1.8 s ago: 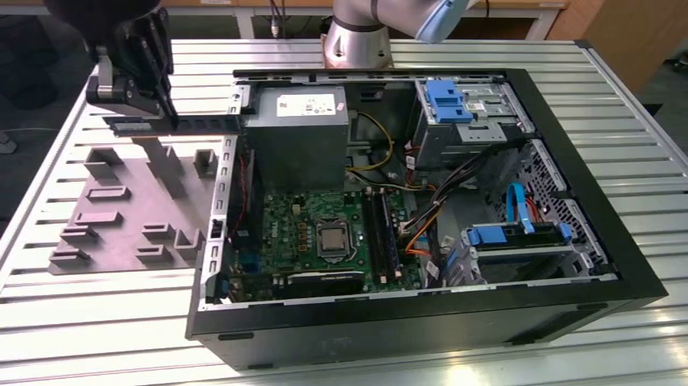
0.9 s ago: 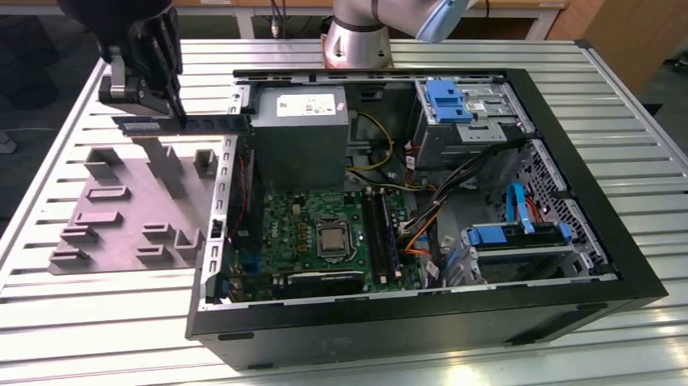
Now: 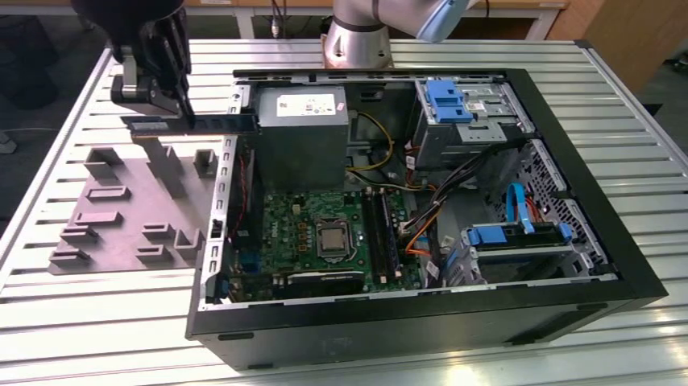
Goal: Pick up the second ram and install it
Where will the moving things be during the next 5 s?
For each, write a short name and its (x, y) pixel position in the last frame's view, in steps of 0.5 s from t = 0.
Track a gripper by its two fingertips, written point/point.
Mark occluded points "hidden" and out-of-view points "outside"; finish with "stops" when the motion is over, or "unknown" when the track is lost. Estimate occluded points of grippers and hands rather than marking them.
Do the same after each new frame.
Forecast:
RAM stick: (191, 124) (196, 124) (200, 124) (204, 124) (209, 124) (214, 124) (219, 124) (224, 123) (230, 123) (237, 123) (243, 123)
gripper: (190, 136)/(189, 139) (194, 135)/(194, 139) (199, 135)/(198, 138) (203, 135)/(203, 138) (208, 135)/(207, 138) (213, 135)/(212, 138) (217, 135)/(217, 138) (222, 135)/(222, 138) (228, 134)/(228, 137) (234, 134)/(234, 137) (240, 134)/(240, 137)

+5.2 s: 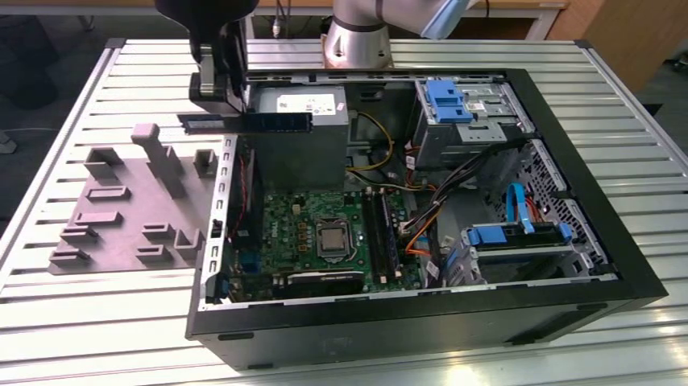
RAM stick: (245, 123) (252, 123) (259, 123) (265, 122) (272, 122) (278, 122) (284, 122) (290, 122) (296, 122) (302, 121) (308, 121)
gripper: (243, 134)/(242, 137) (249, 134)/(249, 137) (256, 133)/(255, 136) (262, 133)/(261, 136) (268, 133)/(267, 136) (274, 133)/(273, 136) (280, 133)/(279, 136) (285, 132)/(285, 135) (291, 132)/(291, 135) (297, 132)/(297, 135) (303, 132)/(303, 135)

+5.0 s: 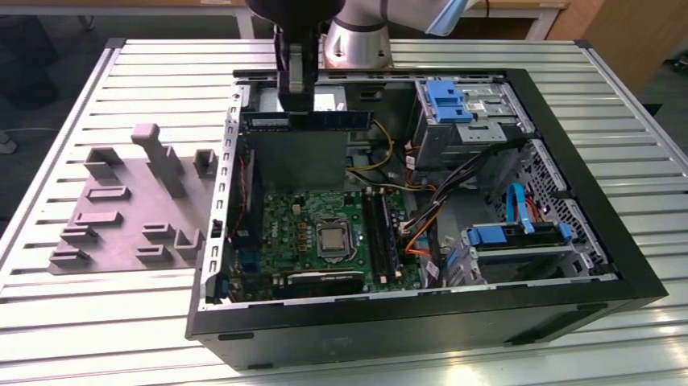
RAM stick: (308, 121) (315, 121) (321, 121) (326, 121) (332, 120) (337, 120) stops
gripper: (303, 132)/(303, 135) (309, 132)/(309, 135) (316, 131)/(316, 134) (322, 131)/(322, 134) (328, 131)/(328, 134) stops

